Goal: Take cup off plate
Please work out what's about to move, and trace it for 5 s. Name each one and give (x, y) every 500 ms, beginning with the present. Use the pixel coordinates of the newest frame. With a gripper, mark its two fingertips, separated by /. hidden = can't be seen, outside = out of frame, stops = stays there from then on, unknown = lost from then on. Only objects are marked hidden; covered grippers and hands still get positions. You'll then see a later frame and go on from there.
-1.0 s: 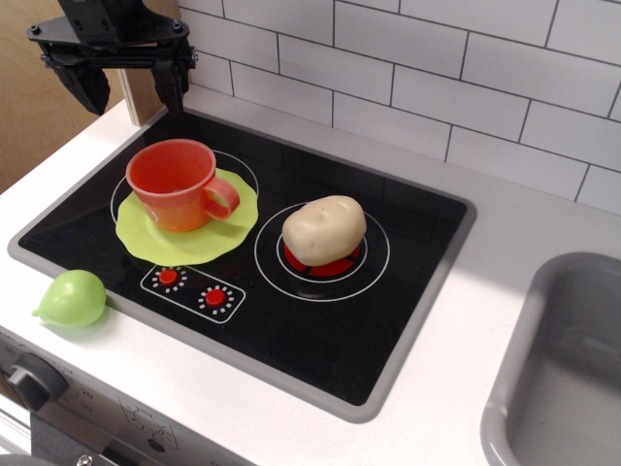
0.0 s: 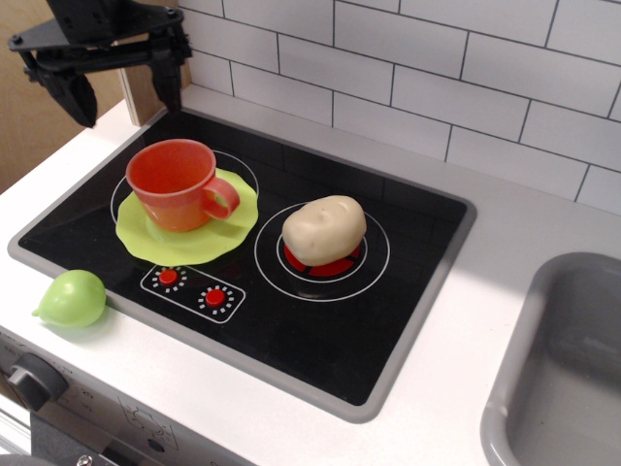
red-orange cup: (179, 184) (179, 184) (179, 184) (179, 184) (179, 184) (179, 184) (179, 184) (175, 179) (168, 164) (228, 232) (280, 281)
black robot gripper: (88, 126)/(175, 113) (124, 167)/(214, 140) (173, 204)/(246, 149) (207, 229)/(257, 171) (219, 236)/(260, 183) (225, 239)/(261, 193) (231, 228)/(254, 202) (228, 219)/(248, 202) (228, 202)/(248, 184) (291, 284)/(316, 261) (346, 345)/(374, 321)

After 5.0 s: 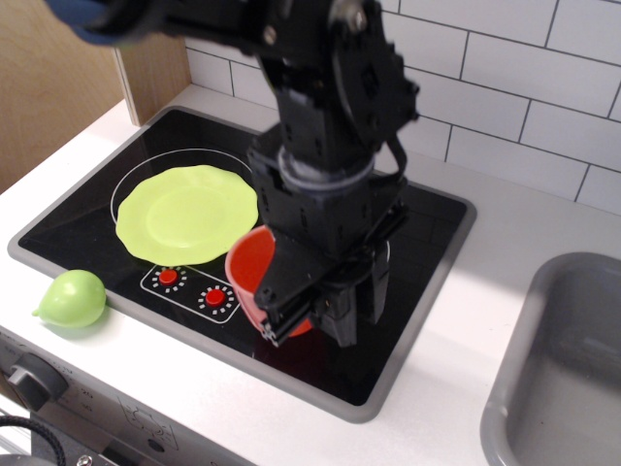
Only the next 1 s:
red-orange cup: (280, 281) (290, 291) (294, 299)
black robot gripper: (346, 345)/(374, 321) (340, 362)/(385, 323) (320, 382)/(394, 317)

